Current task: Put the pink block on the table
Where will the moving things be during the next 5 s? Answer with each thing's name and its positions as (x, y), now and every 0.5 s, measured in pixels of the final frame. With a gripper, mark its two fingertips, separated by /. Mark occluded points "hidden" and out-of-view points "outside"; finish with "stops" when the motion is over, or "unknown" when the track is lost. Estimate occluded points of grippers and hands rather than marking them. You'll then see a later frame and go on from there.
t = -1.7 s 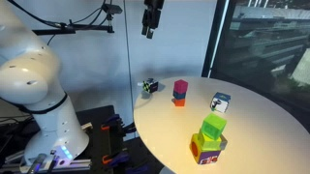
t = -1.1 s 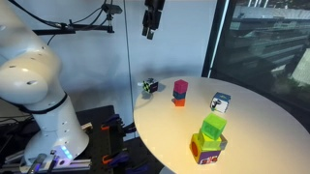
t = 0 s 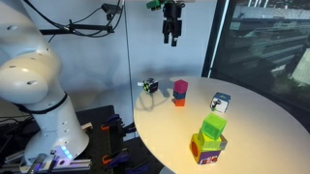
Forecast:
gripper: (173, 47)/(167, 44) (183, 56)/(176, 53) (185, 64)/(178, 61) (186, 68)/(179, 65) (187, 68)/(179, 65) (188, 70)/(180, 66) (187, 75)/(179, 71) (186, 80)/(177, 76) (186, 84)/(177, 79) (185, 86)/(177, 81) (184, 87)/(178, 84)

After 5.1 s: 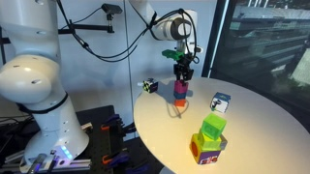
pink block: (181, 87) (186, 85) (190, 87) (194, 91) (194, 96) (192, 99) (192, 101) (192, 104) stops
gripper: (184, 86)/(178, 83) (188, 84)/(183, 81) (192, 87)/(187, 84) (196, 91)/(191, 88) (197, 96)/(193, 92) (194, 100)/(191, 96) (193, 102)/(190, 98) (194, 102)/(189, 95) (193, 97)/(188, 91) (190, 89)/(185, 83) (184, 84)/(178, 79)

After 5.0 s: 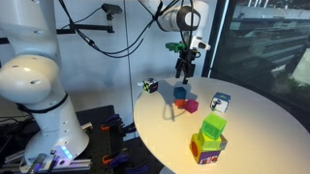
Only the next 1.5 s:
gripper: (184, 84)/(178, 79) (176, 79)/(169, 74) (170, 72)/(162, 67) (167, 65)/(159, 60)

